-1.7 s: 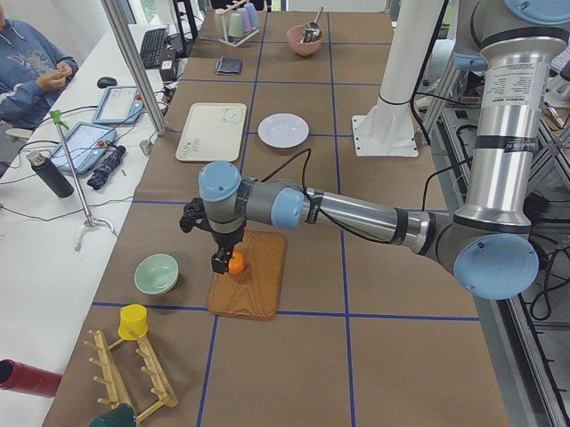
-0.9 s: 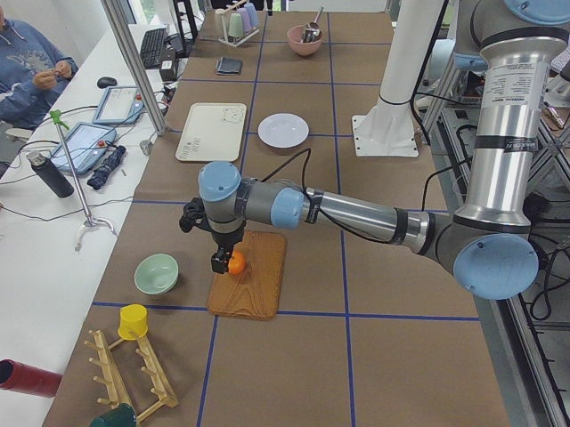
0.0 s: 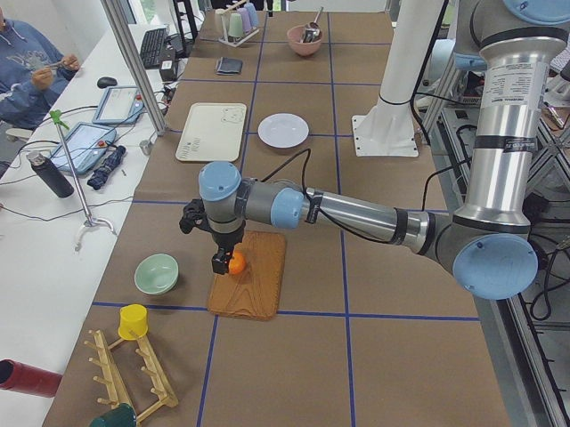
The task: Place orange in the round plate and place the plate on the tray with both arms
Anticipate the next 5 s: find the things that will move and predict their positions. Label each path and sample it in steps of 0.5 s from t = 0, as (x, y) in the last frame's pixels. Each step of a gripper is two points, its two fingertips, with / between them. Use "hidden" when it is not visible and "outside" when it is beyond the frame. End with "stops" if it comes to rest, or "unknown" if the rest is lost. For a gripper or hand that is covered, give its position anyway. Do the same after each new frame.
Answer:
orange: (236, 262) (236, 262) (236, 262) (236, 262) (235, 261) (234, 260) (234, 258) (247, 217) (266, 162) (281, 120) (281, 122)
robot's left gripper: (225, 270)/(238, 243) (230, 271)/(242, 245) (225, 265)/(235, 241) (225, 270)/(232, 246) (231, 268)/(237, 245) (235, 274)/(240, 251) (236, 270)/(240, 253) (234, 227)/(237, 210) (271, 159)/(270, 146) (286, 126)/(284, 115) (286, 130)/(284, 120)
robot's right gripper: (271, 17)/(272, 10) (272, 22)/(271, 15) (273, 26)/(272, 19) (274, 28)/(272, 21) stops

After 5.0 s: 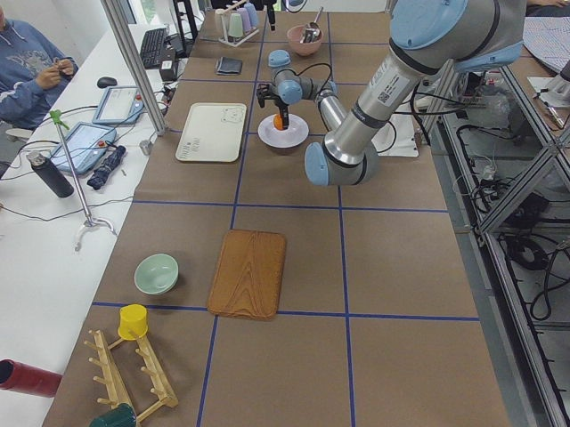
robot's left gripper: (286, 130)/(284, 119) (288, 133)/(286, 122) (288, 134)/(286, 123) (284, 131)/(282, 116) (279, 141)/(279, 124) (267, 156)/(268, 138) (262, 163)/(263, 144) stops
robot's right gripper: (274, 30)/(272, 23) (274, 31)/(272, 24) (274, 31)/(272, 24) (272, 35)/(269, 28) (268, 55)/(269, 51) (277, 82)/(281, 80) (285, 92)/(290, 96) (286, 95)/(291, 102) (289, 107)/(294, 112) (287, 112)/(293, 117) (289, 117)/(294, 121)

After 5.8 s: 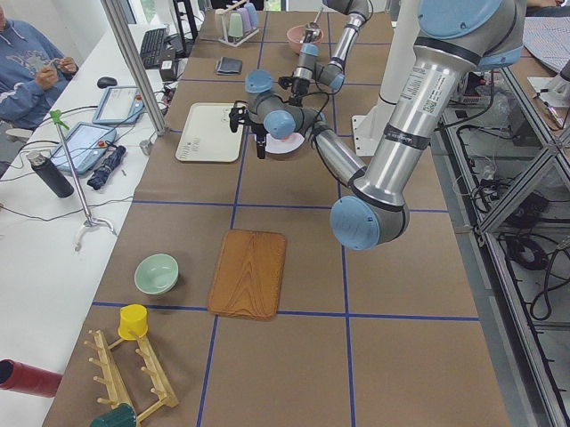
orange: hidden hidden (265, 130) (246, 124) (232, 124) (218, 125) (205, 127) stops
round white plate: (281, 136) (275, 134) (266, 130) (250, 121) (237, 122) (224, 124) (211, 126) stops
robot's left gripper: (262, 158)/(263, 139) (262, 158)/(263, 139) (261, 158)/(262, 139) (261, 157)/(262, 138) (262, 156)/(263, 136) (263, 155)/(264, 136) (263, 155)/(263, 136) (263, 155)/(263, 136) (262, 157)/(263, 137) (259, 162)/(260, 142) (249, 177)/(253, 157)
robot's right gripper: (292, 121)/(292, 122) (287, 115)/(287, 115) (281, 108)/(281, 109) (269, 102)/(269, 103) (245, 106)/(246, 107) (229, 113)/(230, 114) (227, 115)/(228, 117) (234, 98)/(243, 108) (249, 89)/(258, 99) (239, 62)/(246, 65) (243, 33)/(245, 30)

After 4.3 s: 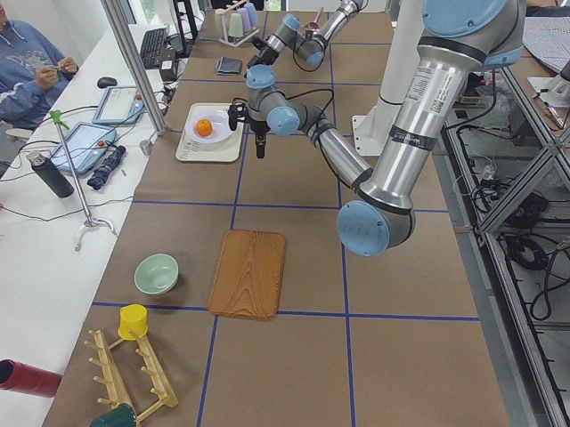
robot's left gripper: (260, 158)/(261, 139) (255, 166)/(257, 146) (243, 199)/(250, 179) (229, 252)/(244, 231) (238, 277)/(252, 252) (245, 275)/(255, 247) (246, 280)/(257, 253) (244, 280)/(255, 253) stops
robot's right gripper: (246, 79)/(254, 85) (237, 43)/(242, 43) (251, 27)/(250, 21) (265, 16)/(261, 9) (271, 12)/(267, 5) (273, 17)/(268, 9) (273, 17)/(270, 9) (275, 16)/(272, 8) (277, 16)/(273, 8) (282, 18)/(278, 10) (283, 18)/(279, 10)

